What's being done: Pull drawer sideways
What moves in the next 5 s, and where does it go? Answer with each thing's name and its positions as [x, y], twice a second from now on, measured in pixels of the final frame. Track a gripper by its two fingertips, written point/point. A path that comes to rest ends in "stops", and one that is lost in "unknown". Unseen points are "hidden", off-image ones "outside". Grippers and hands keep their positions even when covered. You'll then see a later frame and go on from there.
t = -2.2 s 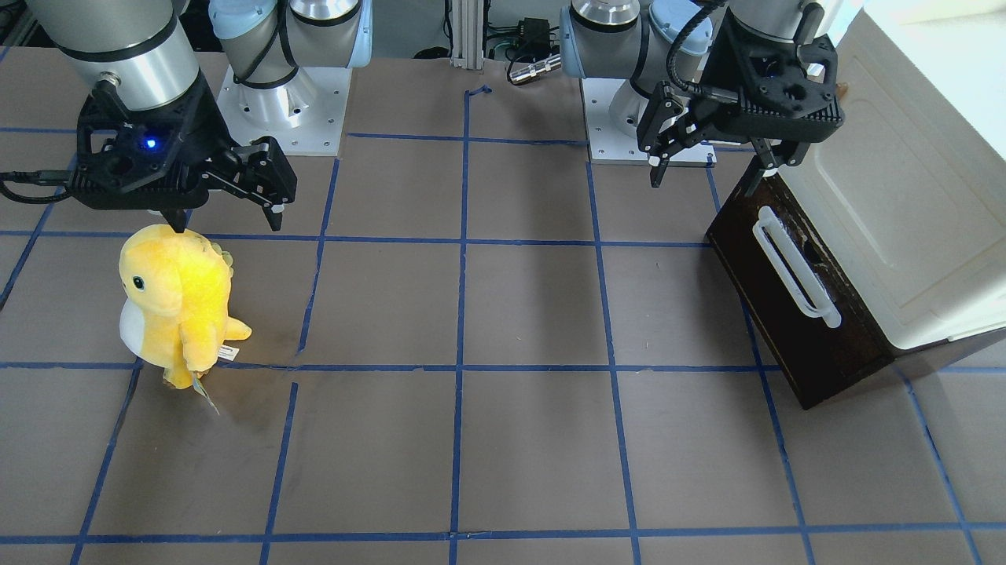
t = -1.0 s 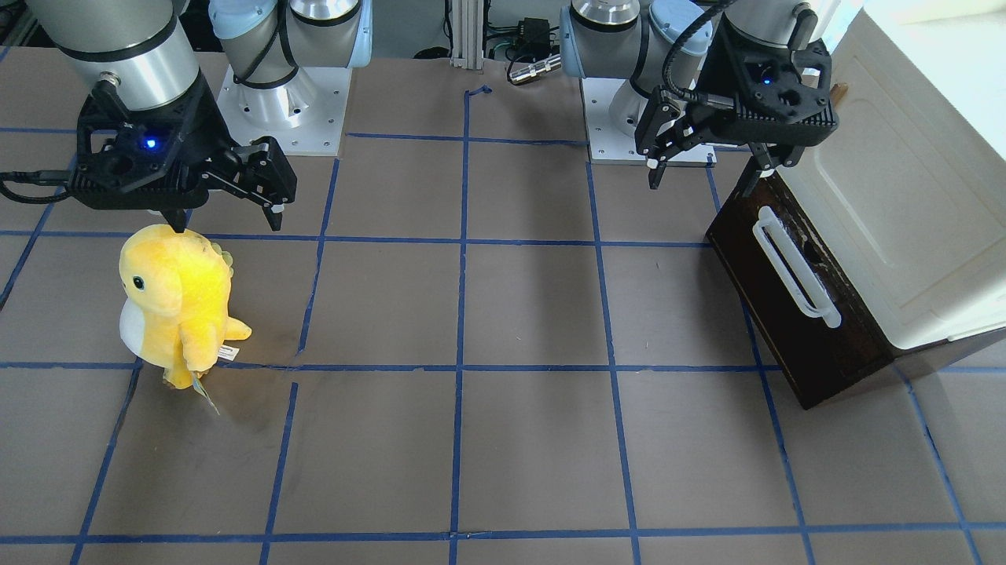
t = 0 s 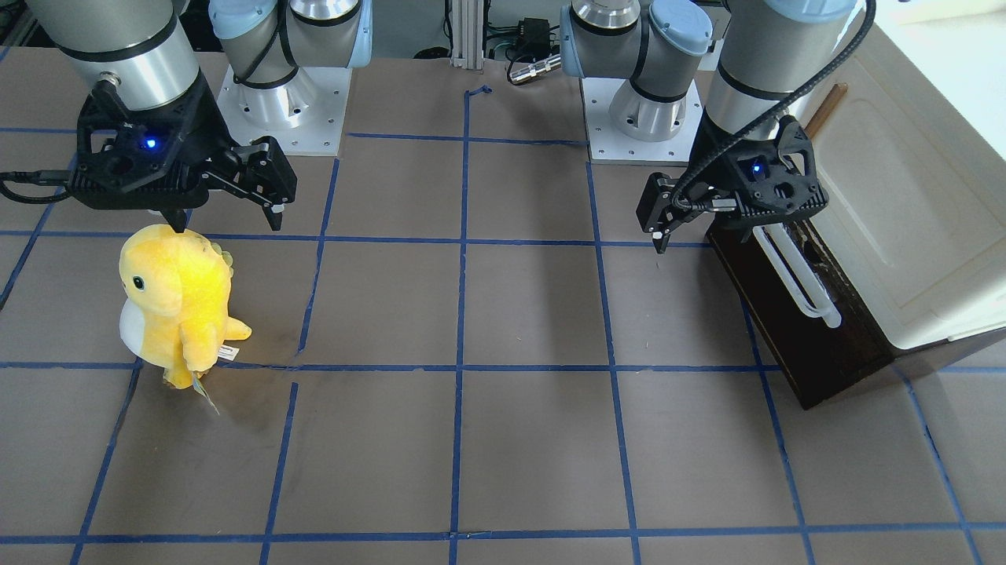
right gripper: [660, 253]/[747, 245] [691, 273]/[772, 256] [722, 294]/[798, 268] [749, 291]/[783, 265] [765, 287]/[780, 266] [775, 285]/[788, 267] [783, 282]/[797, 264] [792, 280]/[807, 260] [800, 277]/[816, 257] stops

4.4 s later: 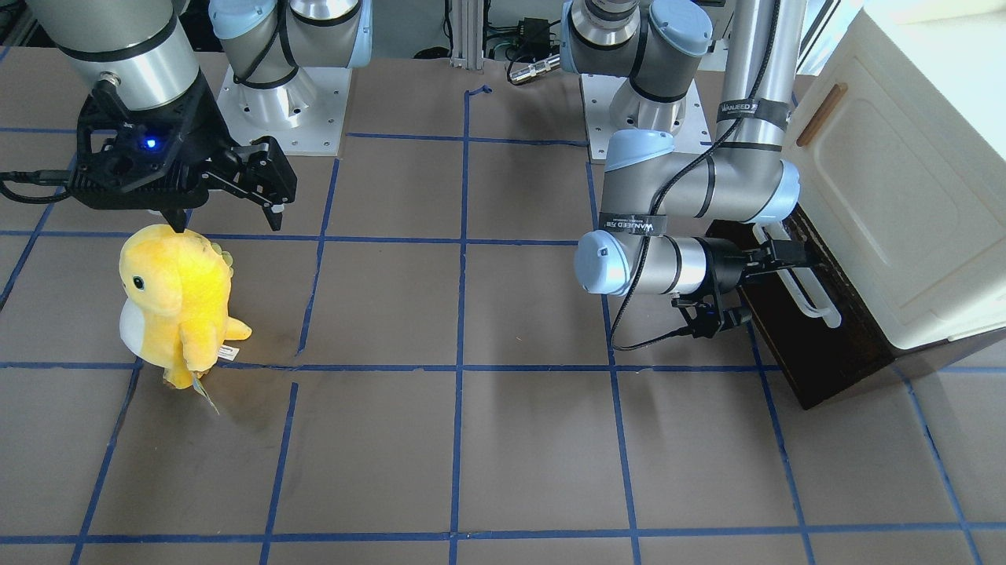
right gripper: [803, 276]/[819, 256] [801, 274]/[815, 257] [799, 271]/[810, 258] [798, 269]/[807, 259] [798, 268]/[806, 260] [798, 267]/[804, 260] [798, 267]/[803, 261] [797, 268]/[801, 261] stops

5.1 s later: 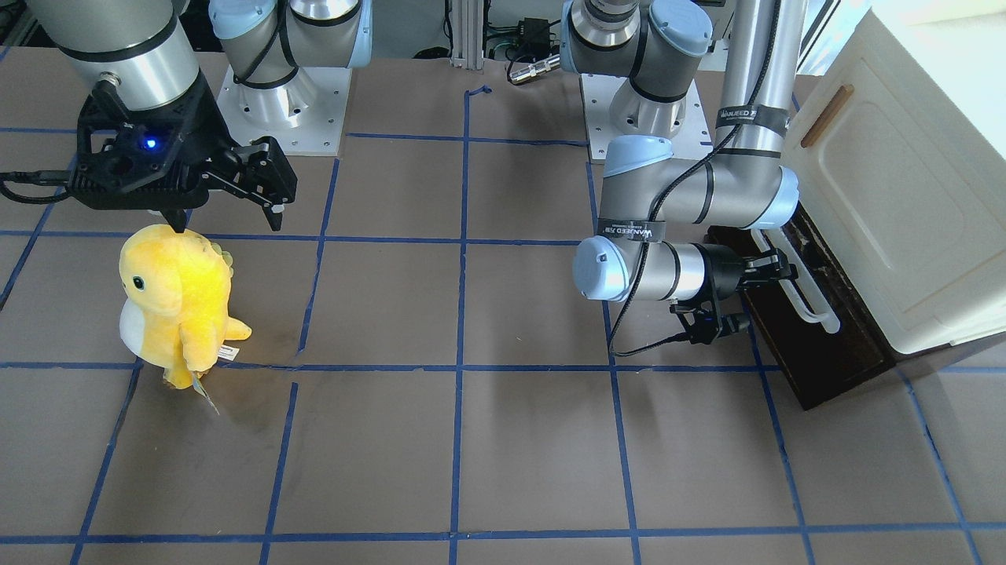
dark brown drawer with white handle: [860, 270] [852, 272] [844, 274] [836, 276] [828, 278] [821, 280] [815, 282] [809, 283] [803, 284] stops
right gripper: [794, 275]/[798, 268] [784, 276]/[789, 269] [775, 278]/[779, 271] [766, 280]/[771, 274] [758, 282]/[762, 275] [749, 283]/[754, 277] [742, 285]/[747, 278] [736, 286]/[741, 280] [730, 288]/[735, 280] stops

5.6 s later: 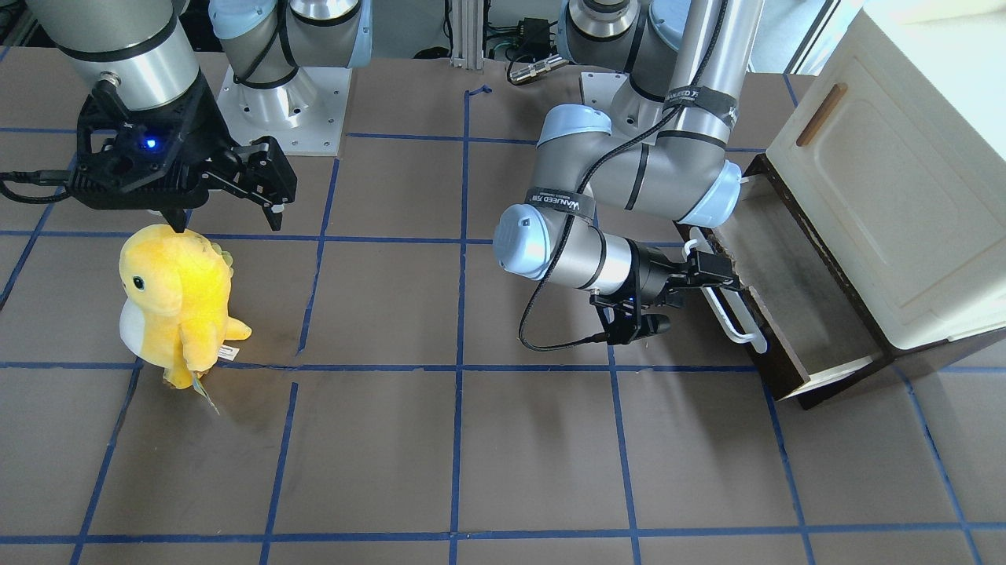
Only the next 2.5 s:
right gripper: [725, 297]/[740, 279] [704, 290]/[721, 270] [684, 282]/[703, 259] [660, 247]/[705, 239] [636, 213]/[707, 219] [619, 190]/[709, 206]

